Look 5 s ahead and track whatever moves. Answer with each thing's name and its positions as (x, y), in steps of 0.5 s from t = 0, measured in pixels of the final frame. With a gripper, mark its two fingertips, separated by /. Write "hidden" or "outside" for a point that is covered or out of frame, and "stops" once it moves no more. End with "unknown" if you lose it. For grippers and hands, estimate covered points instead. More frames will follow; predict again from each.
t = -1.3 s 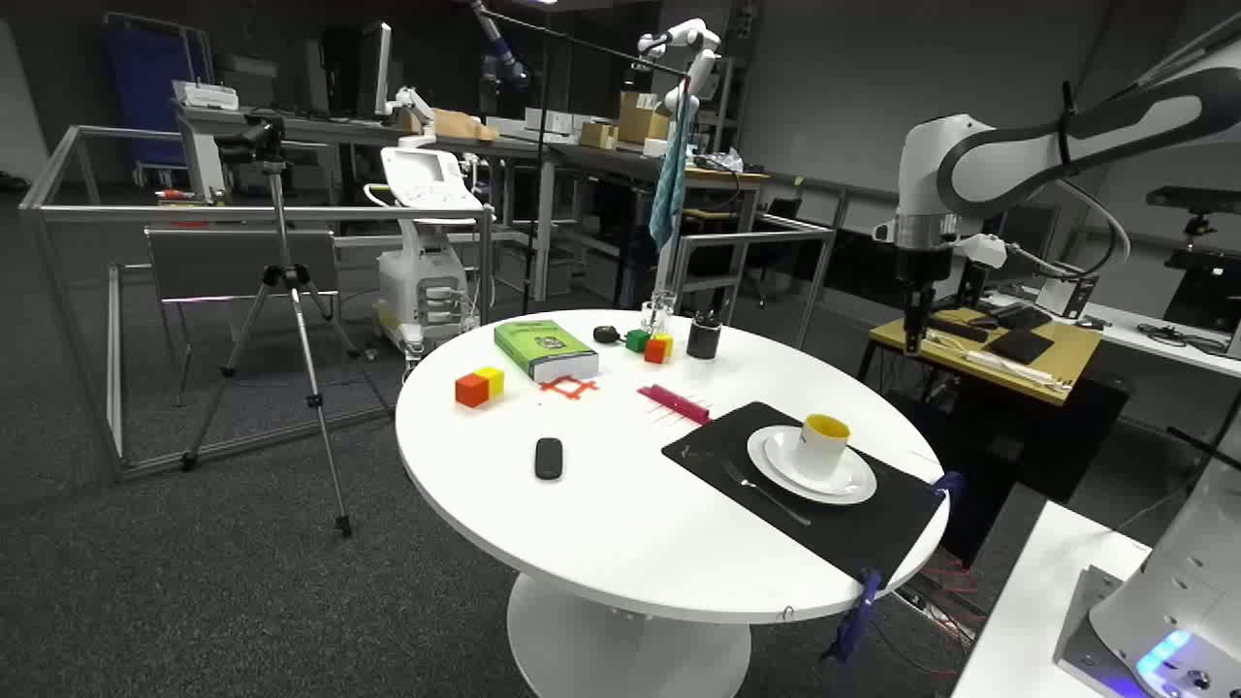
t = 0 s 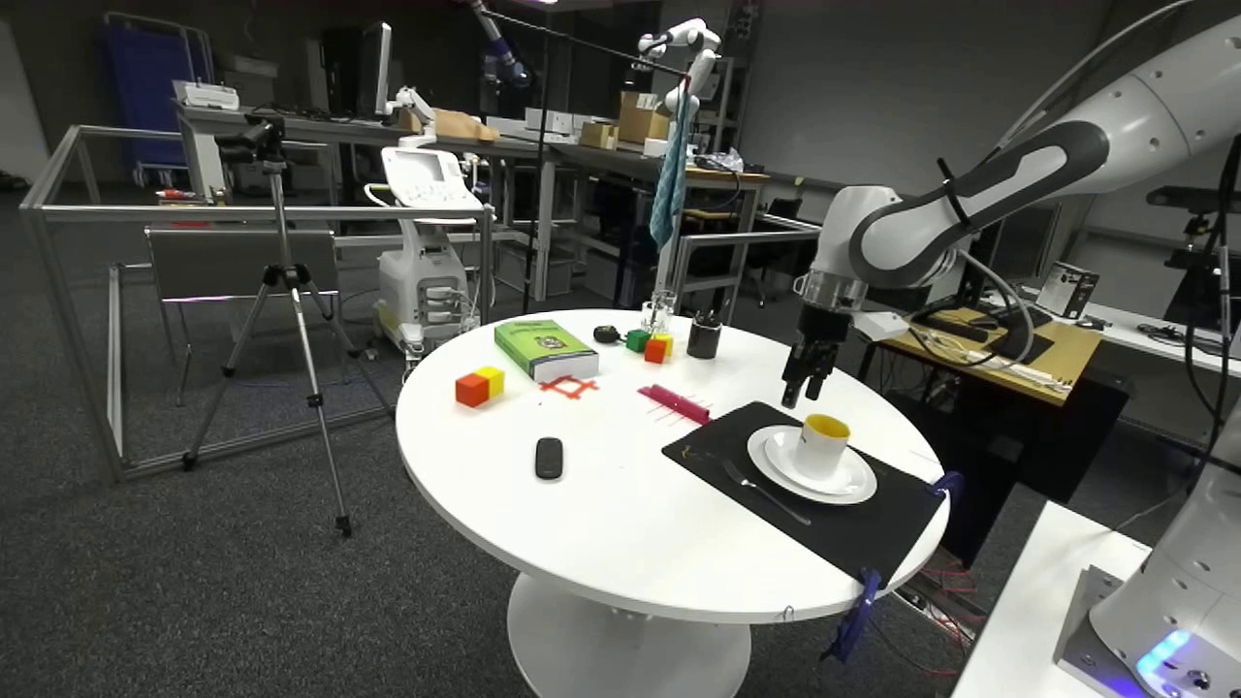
gripper: (808, 399)/(787, 407) (795, 427)/(771, 434) (793, 434)/(769, 441) (791, 454)/(767, 463) (783, 466)/(763, 480) (769, 472)/(753, 492) (762, 471)/(748, 492) (759, 478)/(744, 499) (756, 478)/(740, 499) (756, 479)/(741, 500) (760, 487)/(744, 509)

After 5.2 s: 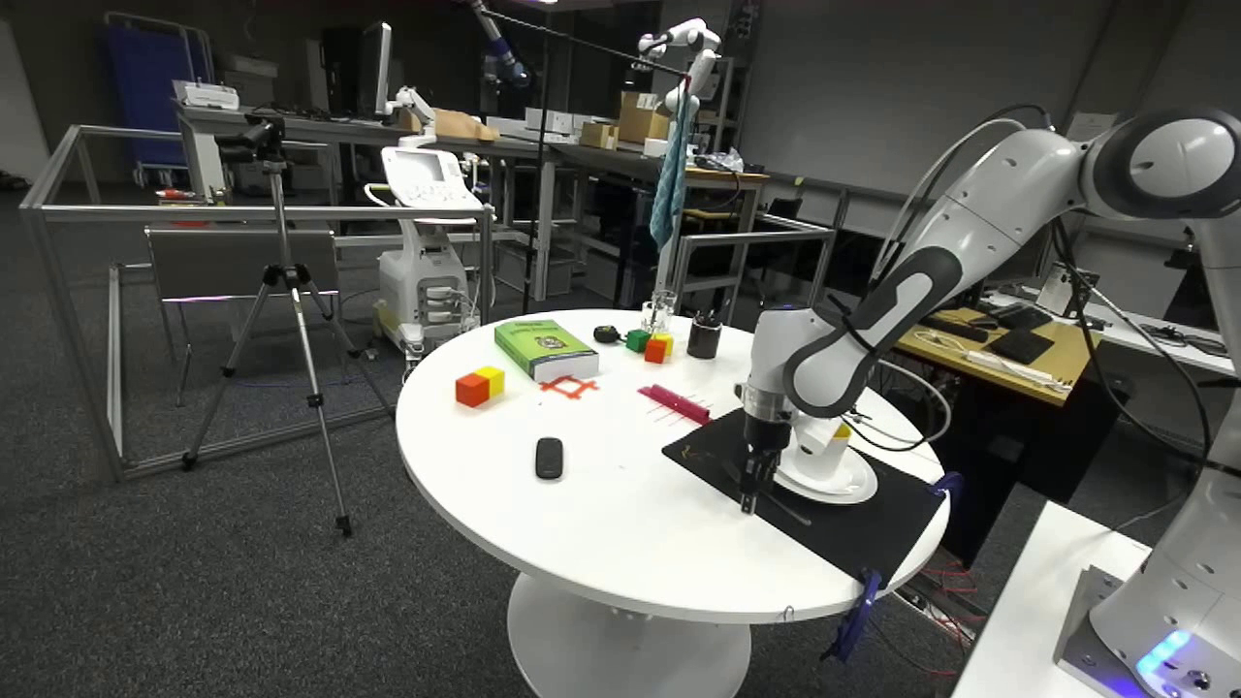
metal fork: (764, 493) (764, 493) (764, 493) (760, 493) (758, 493) (757, 494) (756, 495) (751, 500) (758, 476) (774, 443) (794, 406)
gripper: (763, 491)/(747, 513) (762, 492)/(746, 513) (760, 491)/(743, 512) (751, 493)/(735, 514) (749, 492)/(733, 513) (752, 488)/(736, 509) (747, 494)/(739, 504) (743, 497)/(742, 498) (749, 473)/(748, 475) (747, 434)/(746, 435) (770, 395)/(769, 396)

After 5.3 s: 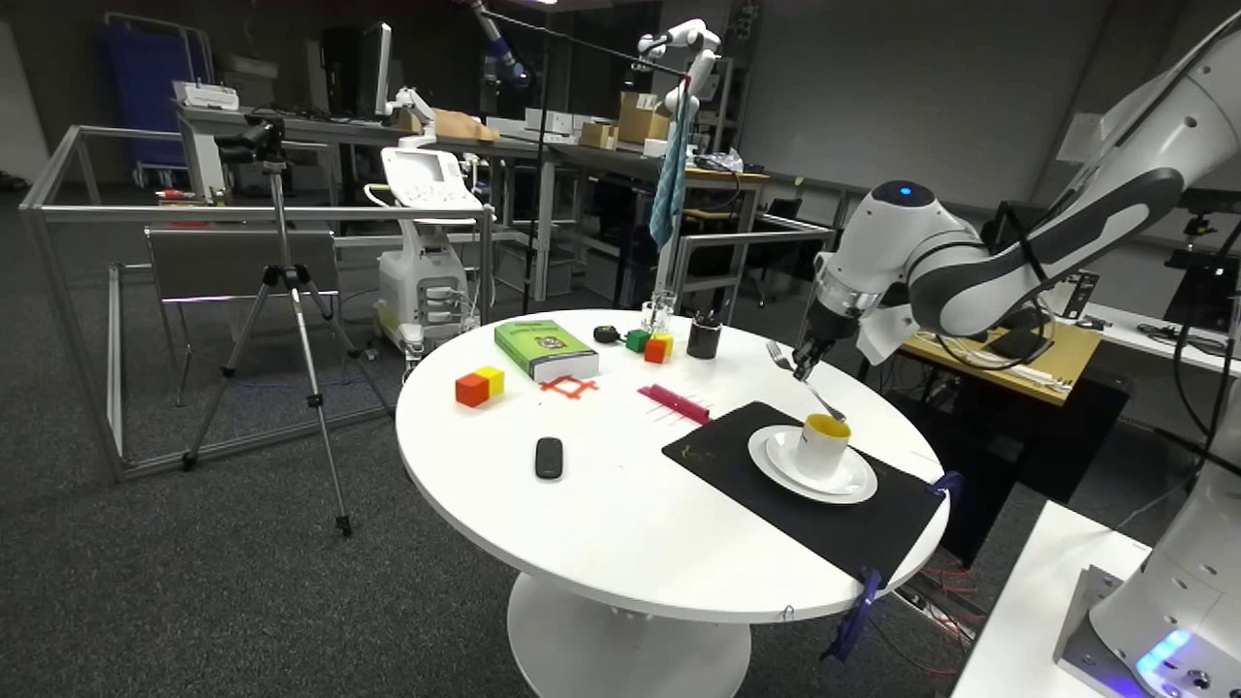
metal fork: (807, 382) (841, 384) (849, 380) (842, 387) (832, 391) (818, 390) (805, 390) (800, 392) (803, 410) (807, 423) (807, 423)
gripper: (796, 376)/(795, 378) (829, 370)/(827, 371) (840, 367)/(838, 368) (833, 374)/(831, 375) (827, 382)/(825, 383) (813, 380)/(811, 381) (798, 380)/(796, 381) (792, 383)/(790, 384) (793, 386)/(786, 389) (805, 380)/(778, 394) (817, 379)/(783, 394)

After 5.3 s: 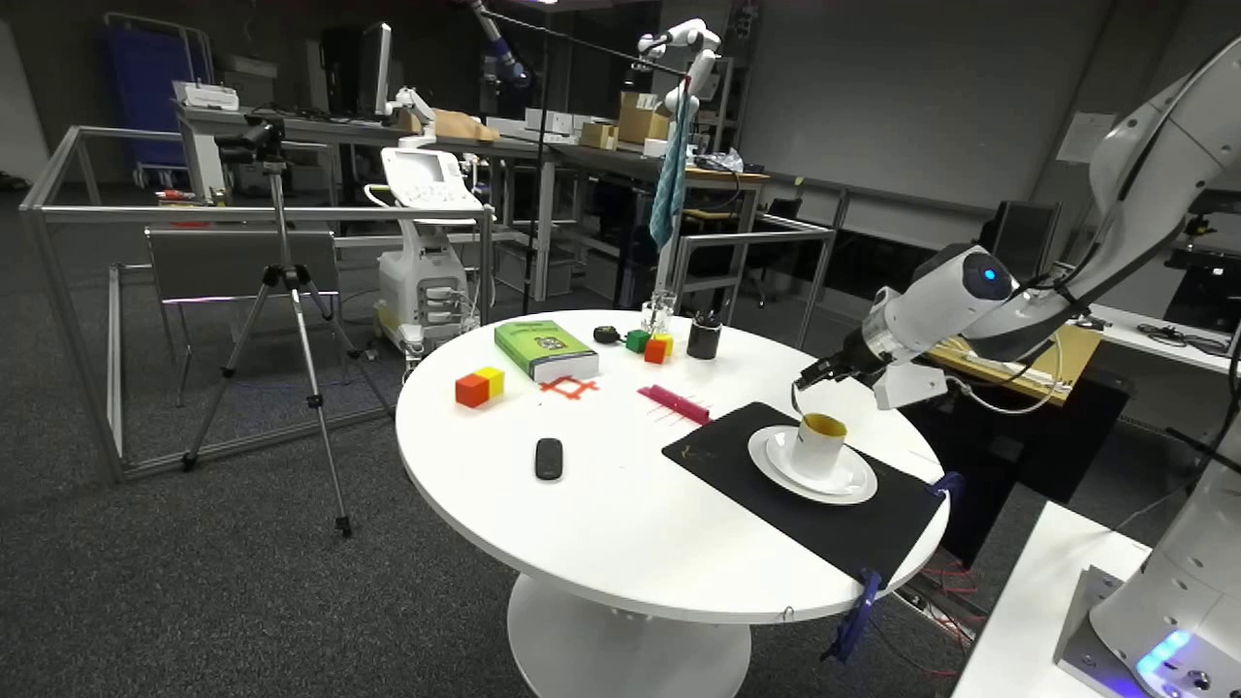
gripper: (832, 378)/(798, 387) (869, 394)/(836, 395) (900, 457)/(869, 463) (903, 490)/(873, 496) (894, 474)/(864, 480) (879, 418)/(850, 421) (887, 356)/(859, 358) (914, 334)/(888, 340) (925, 356)/(907, 366) (919, 373)/(907, 389) (910, 381)/(903, 398)

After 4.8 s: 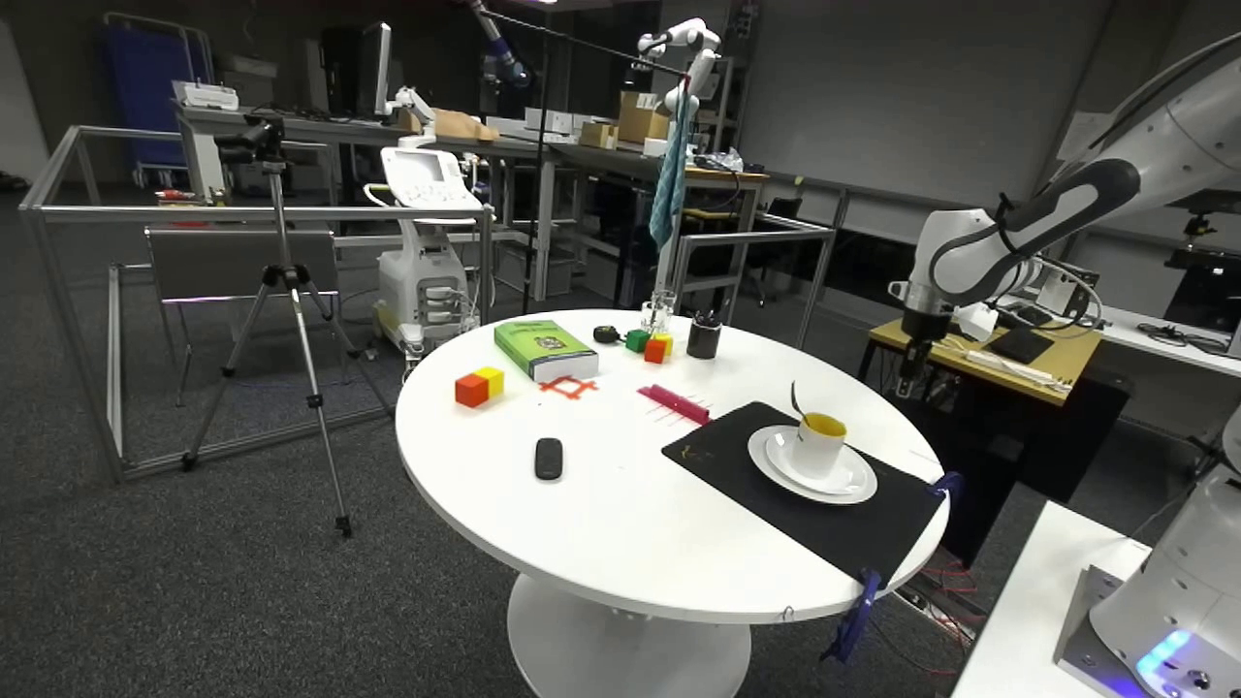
gripper: (911, 379)/(902, 395) (910, 385)/(905, 401) (904, 389)/(902, 404) (900, 401)/(896, 415) (894, 405)/(882, 419) (895, 410)/(877, 426) (882, 421)/(867, 434) (879, 411)/(858, 425) (883, 407)/(860, 421) (877, 412)/(855, 429) (866, 416)/(845, 433)

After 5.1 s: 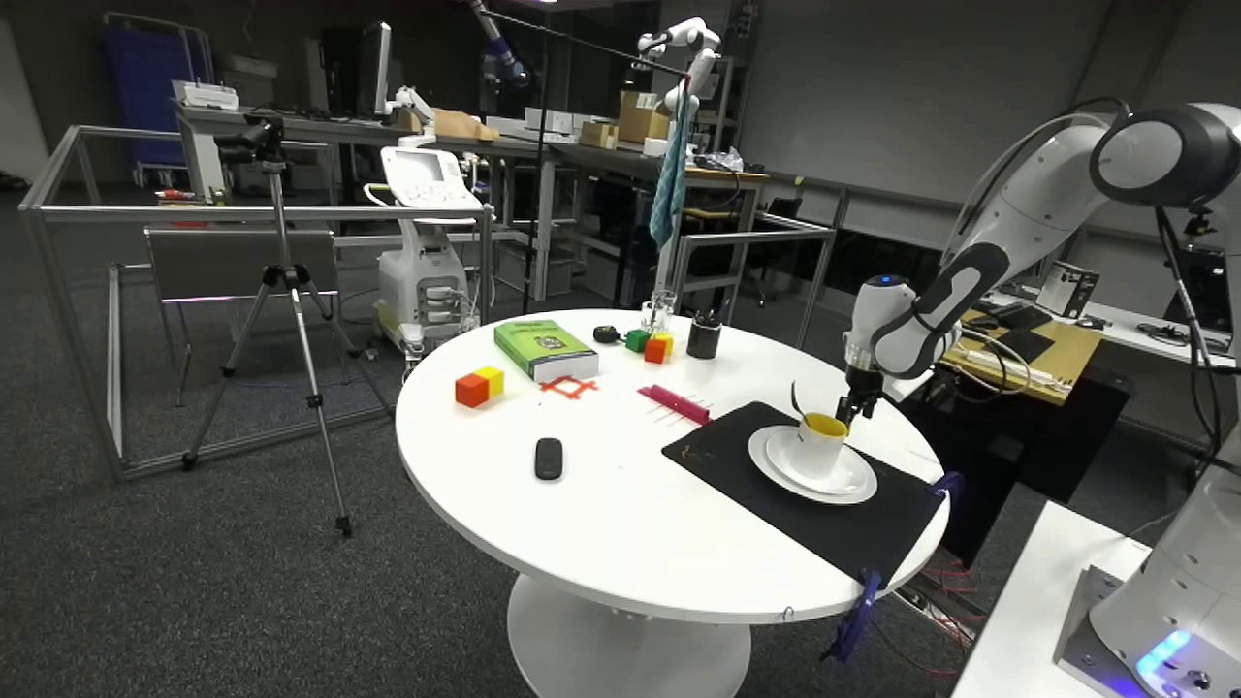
gripper: (864, 416)/(844, 434) (856, 419)/(835, 437) (848, 420)/(827, 436) (841, 420)/(822, 435) (837, 422)/(818, 437) (834, 426)/(817, 441) (834, 431)/(818, 447) (831, 434)/(815, 450) (832, 433)/(815, 449) (843, 424)/(822, 439) (844, 422)/(821, 435)

